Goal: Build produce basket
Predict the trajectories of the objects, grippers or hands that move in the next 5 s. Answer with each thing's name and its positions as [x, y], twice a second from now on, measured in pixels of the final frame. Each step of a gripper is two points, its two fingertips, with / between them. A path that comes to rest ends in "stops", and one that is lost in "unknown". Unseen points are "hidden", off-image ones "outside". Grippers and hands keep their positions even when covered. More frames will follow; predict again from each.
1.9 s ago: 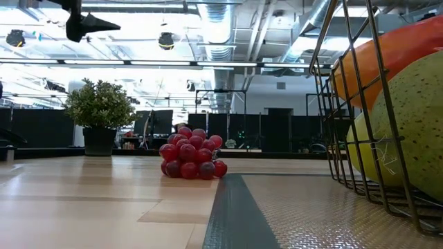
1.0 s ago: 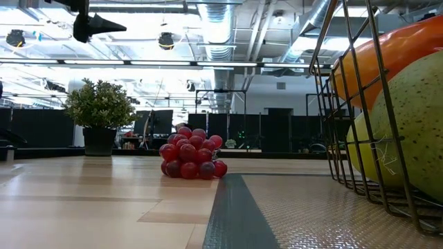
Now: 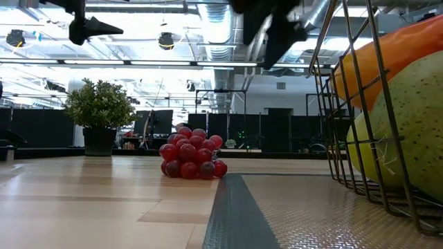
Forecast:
red grape bunch: [192, 154] [188, 155] [184, 156] [157, 154] [151, 154] [151, 154] [150, 146] [147, 127] [182, 60] hidden [413, 19]
robot's left gripper: [125, 32]/[131, 2] [120, 35]/[125, 5] [120, 35]/[125, 4] [120, 35]/[126, 5] [120, 34]/[125, 4] [116, 42]/[123, 13] [116, 43]/[123, 13] [116, 42]/[123, 13] [117, 41]/[124, 11] [117, 40]/[125, 11] [118, 37]/[127, 10]
robot's right gripper: [252, 44]/[271, 69] [179, 117]/[214, 134] [173, 142]/[210, 156] [172, 124]/[179, 128] [168, 97]/[172, 101] [140, 94]/[153, 112] [162, 146]/[171, 152] [173, 136]/[173, 136] [182, 49]/[182, 49] outside outside

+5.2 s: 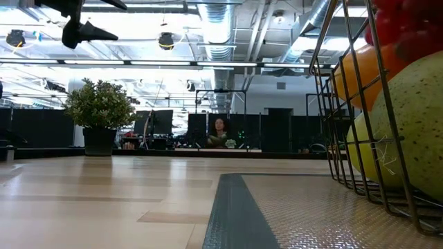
robot's left gripper: [119, 39]/[128, 11] [122, 39]/[130, 8] outside outside outside [87, 11]/outside [111, 36]/[111, 3] [121, 72]/[125, 40] [122, 73]/[125, 40] [122, 16]/outside [123, 41]/[109, 11]
robot's right gripper: outside outside outside outside outside outside/[364, 16] [364, 13]/[365, 35] [363, 29]/[364, 54] [354, 40]/[358, 63] outside outside

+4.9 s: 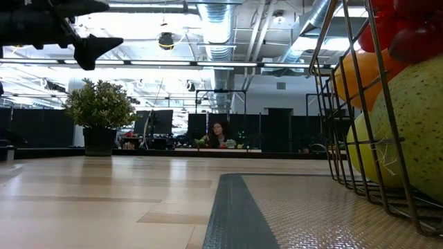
robot's left gripper: [123, 40]/[109, 8] [125, 66]/[114, 38] [125, 79]/[121, 57] stops
robot's right gripper: outside [372, 7]/[351, 31] [359, 40]/[344, 57] [359, 52]/[344, 67] stops

